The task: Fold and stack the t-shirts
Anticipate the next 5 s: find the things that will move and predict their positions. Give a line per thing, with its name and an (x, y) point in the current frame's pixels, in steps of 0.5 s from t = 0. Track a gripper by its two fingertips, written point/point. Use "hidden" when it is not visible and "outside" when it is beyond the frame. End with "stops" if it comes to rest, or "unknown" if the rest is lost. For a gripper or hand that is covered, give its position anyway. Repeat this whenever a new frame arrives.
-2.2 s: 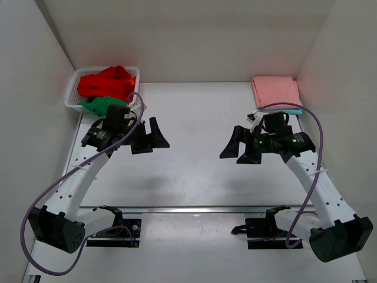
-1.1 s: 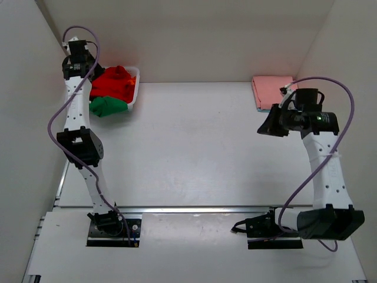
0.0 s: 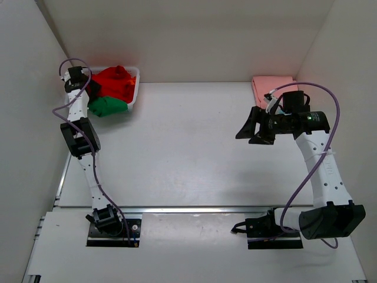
red t-shirt: (106, 83) (107, 83) (108, 80) (131, 66) (161, 101) (157, 145) (157, 144) (158, 145) (158, 145) (159, 143) (163, 136)
robot's left gripper: (92, 98)/(99, 88) (94, 83)/(96, 80) (94, 62)/(94, 62) (127, 28)/(127, 28) (125, 31)/(125, 31) (160, 114)/(160, 113) (144, 117)/(156, 110) (141, 168)/(150, 166) (141, 177)/(153, 172) (152, 179)/(164, 174) (169, 163)/(169, 163)
robot's right gripper: (237, 137)/(248, 141) (240, 142)/(241, 142) (244, 138)/(244, 138) (252, 131)/(252, 131) (236, 138)/(236, 138) (230, 139)/(230, 139) (212, 141)/(222, 138) (207, 155)/(208, 154) (198, 168)/(201, 166) (210, 166)/(214, 165) (215, 164)/(219, 162)

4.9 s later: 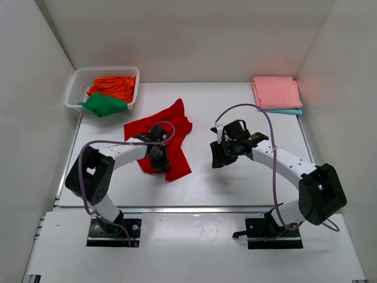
red t-shirt: (161, 140) (171, 129) (172, 127) (165, 126) (156, 130) (150, 128) (149, 129) (151, 131) (163, 122) (189, 101) (200, 118)
robot's left gripper: (167, 170)/(167, 170) (183, 100)/(184, 100) (180, 78)/(180, 77) (165, 80)/(165, 80) (157, 85)/(157, 85) (152, 85)/(152, 85) (149, 87)/(149, 87) (151, 92)/(151, 91) (151, 92)/(151, 92) (135, 58)/(135, 58) (132, 78)/(133, 77)
robot's right gripper: (214, 165)/(217, 164) (212, 151)/(217, 149) (201, 149)/(207, 148) (176, 169)/(181, 167) (159, 158)/(167, 157) (158, 154)/(166, 153) (170, 156)/(171, 155) (186, 138)/(197, 142) (179, 128)/(179, 128) (254, 80)/(254, 80) (283, 96)/(283, 96)

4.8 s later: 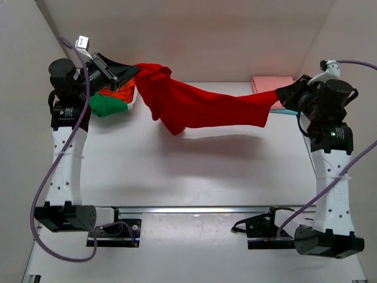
red t-shirt: (197, 103) (205, 143) (196, 172) (187, 150) (182, 139) (182, 139) (183, 139) (184, 137) (186, 125) (180, 112) (187, 125)
robot's left gripper: (137, 69)/(138, 68) (118, 120)/(118, 120) (153, 108)/(153, 108) (146, 93)/(153, 88) (132, 174)/(142, 170) (122, 197)/(134, 186) (129, 186)/(129, 185) (130, 183)/(130, 183) (127, 87)/(127, 87) (94, 43)/(94, 43) (122, 39)/(123, 39)
robot's right gripper: (277, 89)/(277, 89) (308, 110)/(308, 110) (252, 119)/(252, 119) (247, 100)/(261, 103) (238, 160)/(250, 161) (235, 165)/(249, 167) (233, 172)/(248, 174) (233, 173)/(233, 173) (240, 120)/(240, 120) (300, 86)/(300, 86) (259, 80)/(259, 80)

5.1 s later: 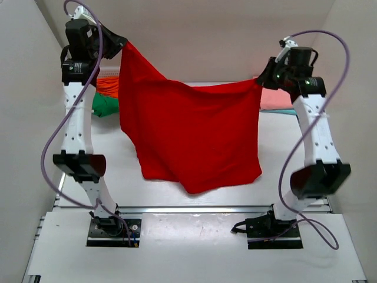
red t-shirt: (187, 126) (188, 65) (200, 110) (186, 132) (187, 126) (199, 85) (196, 99) (197, 148) (197, 145) (196, 124) (190, 119)
robot's left gripper: (123, 39)/(123, 39) (99, 18)/(99, 18) (118, 109)/(118, 109) (79, 55)/(79, 55) (118, 40)/(118, 40) (105, 25)/(105, 25) (124, 111)/(125, 111) (135, 156)/(135, 156) (139, 151)/(139, 151) (105, 50)/(105, 50) (128, 128)/(128, 128)
robot's right gripper: (258, 79)/(258, 79) (280, 50)/(280, 50) (265, 128)/(265, 128) (294, 79)/(294, 79) (266, 79)/(266, 79) (282, 42)/(282, 42) (255, 129)/(255, 129) (254, 158)/(254, 158) (251, 164)/(251, 164) (274, 49)/(274, 49) (254, 140)/(254, 140)

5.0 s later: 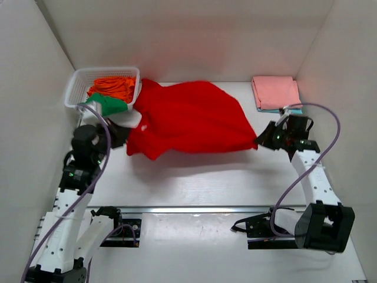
red t-shirt: (190, 119) (191, 138) (192, 144) (194, 146) (194, 142) (192, 137) stops
robot's left gripper: (129, 128)/(129, 128) (137, 160)/(137, 160) (137, 160)/(137, 160) (138, 157)/(139, 157) (136, 138)/(136, 138) (138, 128)/(138, 128) (142, 125)/(142, 125) (135, 115)/(140, 112) (137, 139)/(141, 137) (141, 157)/(144, 156) (137, 162)/(140, 161)
robot's right gripper: (254, 140)/(254, 140) (250, 158)/(250, 158) (249, 171)/(249, 171) (254, 185)/(254, 185) (256, 185)/(256, 185) (256, 170)/(256, 170) (255, 165)/(255, 165) (259, 151)/(262, 153) (252, 155)/(254, 156) (252, 157)/(252, 157) (261, 141)/(261, 141)

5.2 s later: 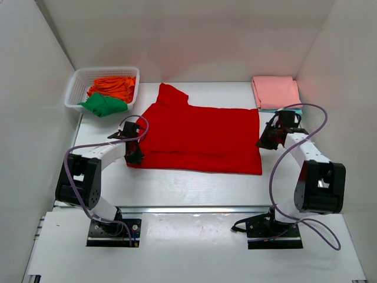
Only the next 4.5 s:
red t-shirt: (192, 136) (192, 136) (194, 142) (193, 148) (192, 151) stops
robot's left gripper: (137, 162)/(140, 161) (139, 163)/(140, 163) (143, 175)/(144, 175) (138, 185)/(139, 185) (142, 183)/(142, 183) (139, 180)/(139, 180) (158, 106)/(163, 105) (146, 103)/(154, 100) (153, 101)/(161, 97) (162, 99)/(162, 99)
robot's right gripper: (256, 144)/(256, 144) (245, 162)/(245, 162) (245, 170)/(245, 170) (245, 178)/(245, 178) (241, 180)/(241, 180) (249, 174)/(249, 174) (252, 122)/(252, 122) (248, 117)/(251, 117) (248, 118)/(251, 119) (251, 121)/(258, 123)

